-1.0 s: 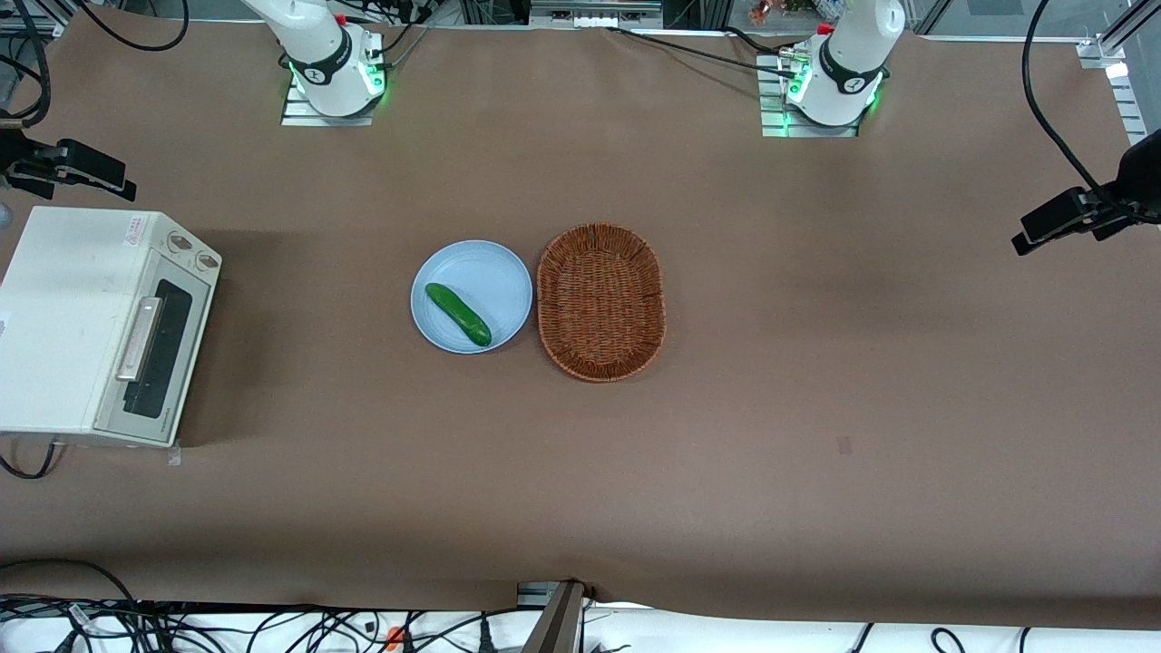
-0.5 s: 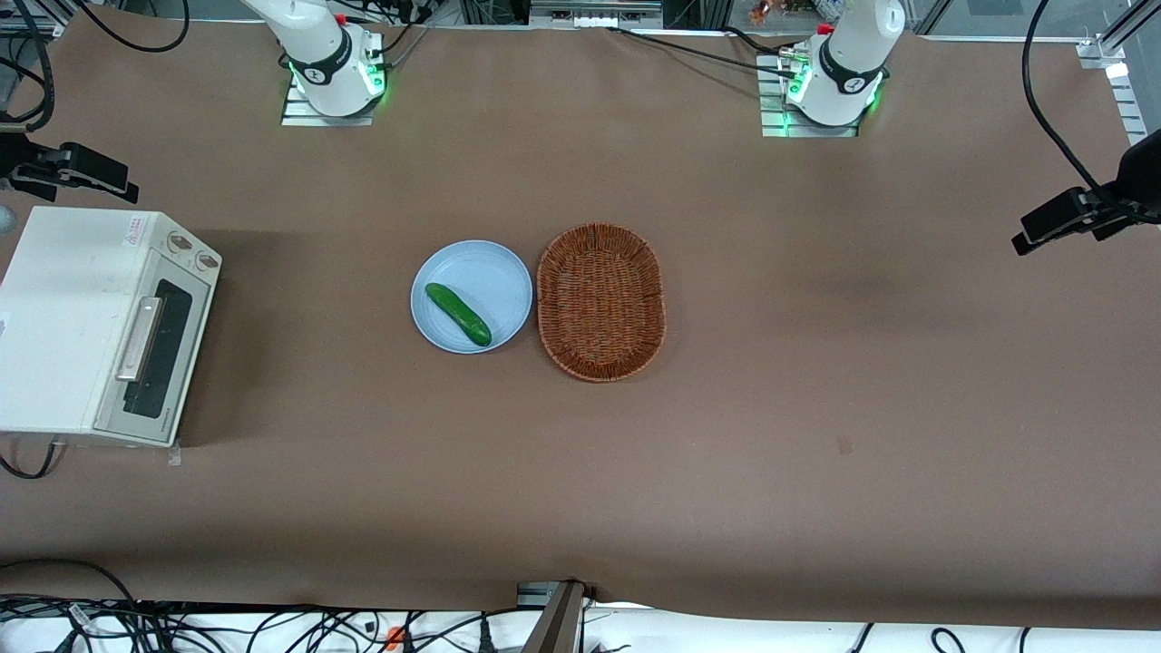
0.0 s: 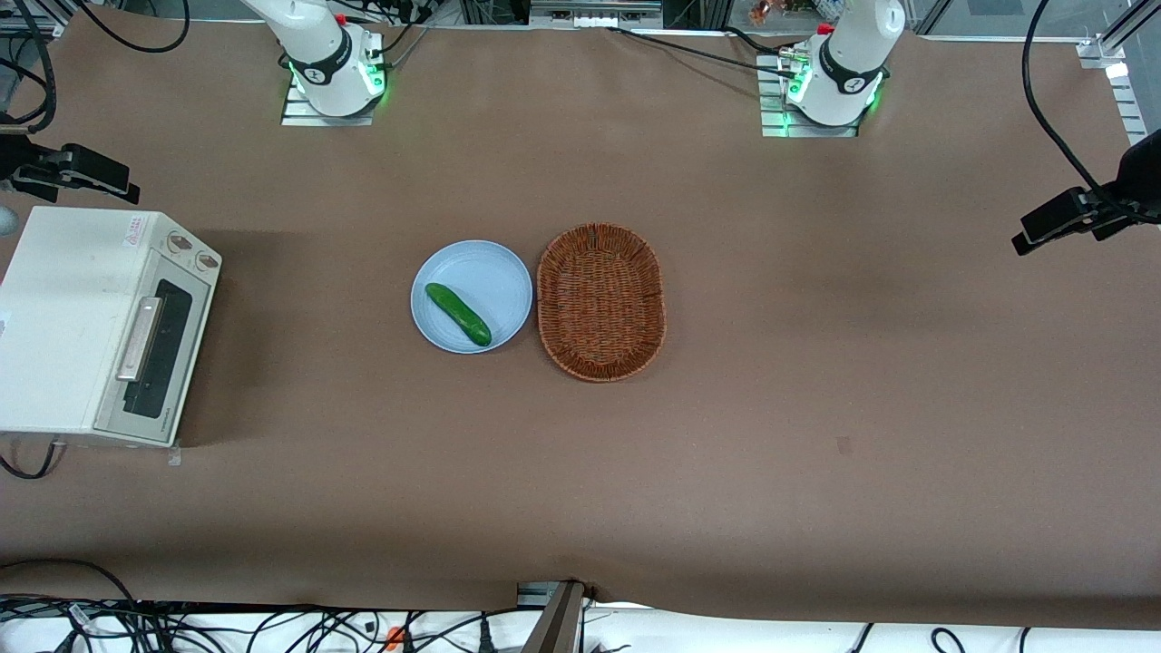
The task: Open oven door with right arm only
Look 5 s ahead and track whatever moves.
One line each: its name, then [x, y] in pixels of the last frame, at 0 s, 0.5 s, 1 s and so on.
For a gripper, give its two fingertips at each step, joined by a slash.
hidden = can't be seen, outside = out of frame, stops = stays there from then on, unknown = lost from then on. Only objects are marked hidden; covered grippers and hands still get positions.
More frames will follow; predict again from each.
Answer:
gripper: [60, 196]/[134, 197] [60, 196]/[134, 198] [63, 197]/[136, 199] [119, 211]/[187, 209] [196, 244]/[214, 242] [187, 295]/[188, 295] [155, 313]/[155, 313] [132, 324]/[132, 324] [132, 327]/[133, 327] [141, 328]/[142, 328] [167, 333]/[168, 332]

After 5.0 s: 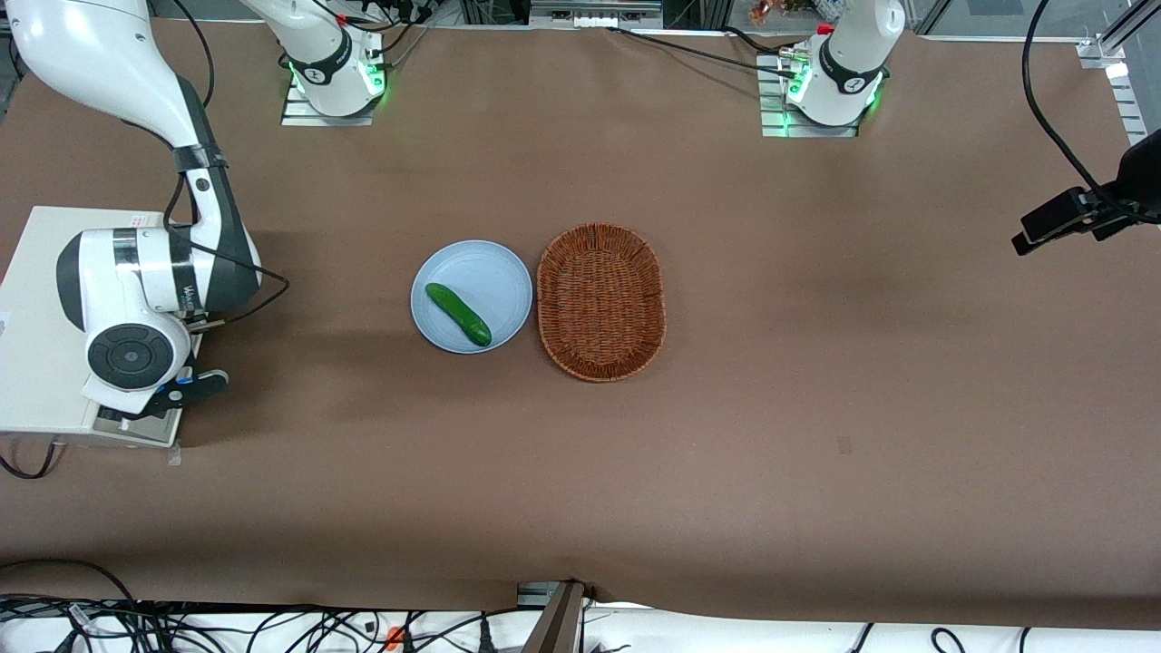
toaster oven door: [163, 348] [185, 348] [212, 354] [230, 363] stops
gripper: [165, 332]/[165, 332] [221, 344]/[222, 344] [279, 362]/[280, 361] [288, 359]/[289, 359] [310, 347]/[310, 347] [280, 356]/[294, 356] [191, 346]/[245, 342] [96, 281]/[161, 276] [49, 221]/[120, 215] [40, 182]/[114, 175] [32, 188]/[108, 181]

